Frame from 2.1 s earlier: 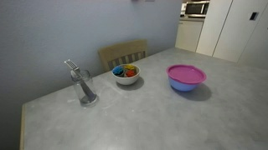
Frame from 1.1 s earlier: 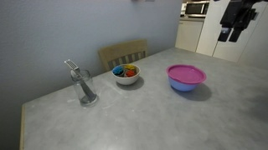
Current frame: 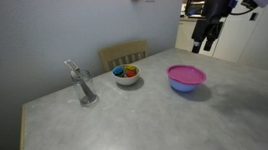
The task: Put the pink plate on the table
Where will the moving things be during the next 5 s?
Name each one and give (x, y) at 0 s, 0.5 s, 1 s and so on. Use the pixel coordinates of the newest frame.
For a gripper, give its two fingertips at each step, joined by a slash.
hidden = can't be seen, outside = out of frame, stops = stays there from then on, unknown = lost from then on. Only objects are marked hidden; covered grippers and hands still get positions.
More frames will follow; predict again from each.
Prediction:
pink plate: (186, 74) (186, 74) (186, 74) (186, 74) (186, 74) (186, 74) (188, 75) (191, 76) (192, 76) (191, 74) (185, 76)
gripper: (206, 50)/(196, 52) (186, 65)/(176, 70) (178, 71)/(168, 79) (180, 75)/(168, 81) (182, 75)/(170, 81) (183, 77)/(171, 82) (180, 81)/(175, 83) (179, 81)/(178, 82) (183, 78)/(182, 79) (190, 70)/(188, 71) (178, 75)/(177, 76)

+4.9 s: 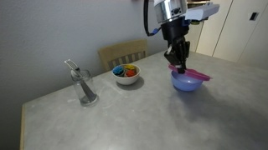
pink plate: (190, 73) (173, 83) (167, 89) (169, 87) (169, 81) (168, 85) (167, 92) (162, 98) (159, 98) (158, 104) (158, 104)
gripper: (183, 71)/(181, 73) (166, 86)/(166, 87) (161, 92)/(161, 94) (163, 88)/(162, 89) (164, 79)/(163, 80) (164, 82)/(164, 84) (162, 92)/(161, 93) (158, 100)/(157, 101) (157, 103)/(157, 105) (155, 99)/(156, 107) (152, 89)/(155, 100)

